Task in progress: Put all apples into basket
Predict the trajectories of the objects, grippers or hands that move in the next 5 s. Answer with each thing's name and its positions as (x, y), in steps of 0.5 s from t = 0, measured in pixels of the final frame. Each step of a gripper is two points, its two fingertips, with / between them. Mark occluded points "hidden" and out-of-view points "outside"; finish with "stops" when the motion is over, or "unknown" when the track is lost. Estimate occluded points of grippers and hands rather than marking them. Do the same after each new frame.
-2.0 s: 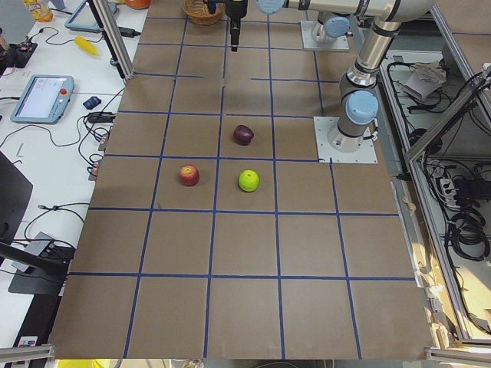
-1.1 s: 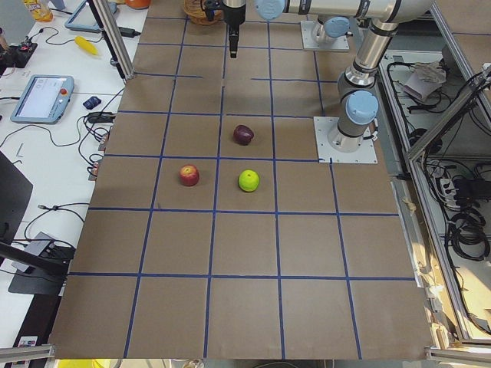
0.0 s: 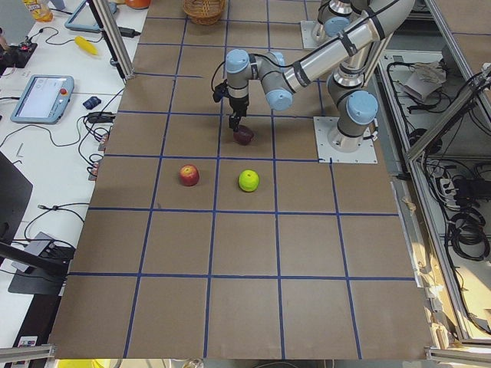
dark purple-red apple: (243, 135) (243, 135) (241, 133) (237, 114) (231, 88) (225, 72) (221, 72) (224, 74) (225, 74) hidden hidden
robot's left gripper: (236, 132)/(244, 118) (239, 139)/(246, 124) (239, 141)/(246, 127) (232, 126)/(235, 114) (228, 93)/(228, 81) (225, 78)/(224, 67) (223, 76)/(222, 62) (218, 76)/(217, 61) (215, 102)/(217, 86) (224, 151)/(231, 134) (238, 177)/(246, 159)
robot's right gripper: outside outside outside outside outside outside outside (226, 2)/outside (220, 29)/(222, 21) (223, 63)/(224, 54) (226, 72)/(226, 64)

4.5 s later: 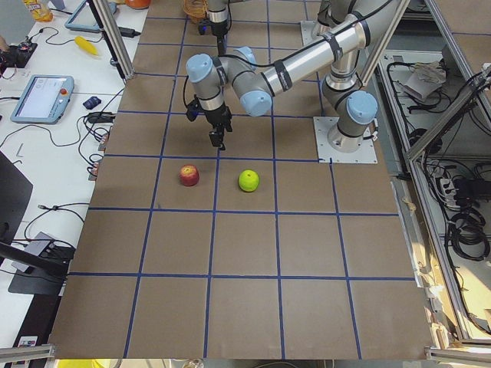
green apple: (249, 180) (249, 180) (249, 180) (249, 179) (244, 151) (238, 118) (234, 96) (231, 86) (228, 75) stops
robot's left gripper: (223, 148)/(229, 131) (237, 175)/(245, 158) (245, 184)/(253, 166) (246, 187)/(253, 171) (242, 179)/(246, 163) (236, 132)/(236, 118) (236, 89)/(232, 76) (232, 81)/(227, 69) (229, 80)/(224, 66) (220, 85)/(216, 70) (212, 113)/(212, 98)
robot's right gripper: (223, 61)/(223, 53) (226, 72)/(226, 63) (225, 78)/(225, 70) (217, 73)/(218, 66) (199, 31)/(202, 24) outside outside (206, 1)/outside outside outside (204, 19)/(204, 10)

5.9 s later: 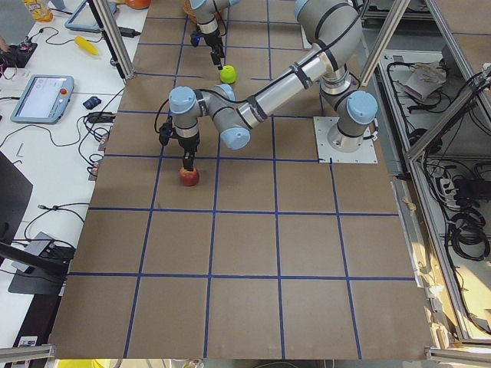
green apple: (228, 74) (227, 75) (227, 75) (213, 38) (205, 15) (202, 3) (203, 2) (206, 2) hidden hidden hidden
red-yellow apple: (189, 176) (189, 176) (189, 176) (197, 160) (207, 129) (220, 86) (228, 71) stops
robot's left gripper: (192, 169)/(195, 151) (186, 179)/(190, 162) (188, 184)/(193, 166) (193, 174)/(197, 160) (208, 139)/(208, 126) (222, 94)/(218, 83) (230, 77)/(227, 66) (226, 76)/(223, 63) (227, 63)/(225, 50) (239, 56)/(241, 42) (238, 56)/(239, 41)
robot's right gripper: (221, 69)/(223, 58) (225, 78)/(227, 67) (225, 82)/(227, 72) (213, 58)/(216, 49) (199, 8)/outside (198, 4)/outside (202, 5)/outside (205, 5)/outside outside (207, 20)/(209, 11) (217, 56)/(221, 45)

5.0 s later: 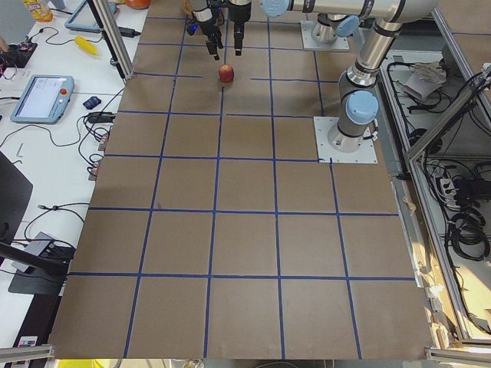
red-yellow apple: (226, 74) (226, 74) (226, 75) (225, 72) (215, 48) (206, 25) (205, 14) (203, 4) hidden hidden hidden
robot's right gripper: (218, 58)/(221, 47) (222, 72)/(225, 61) (222, 77)/(225, 65) (222, 82)/(226, 72) (214, 69)/(218, 61) (201, 30)/(205, 22) (200, 5)/outside (203, 7)/outside (205, 11)/(206, 3) (208, 3)/outside outside

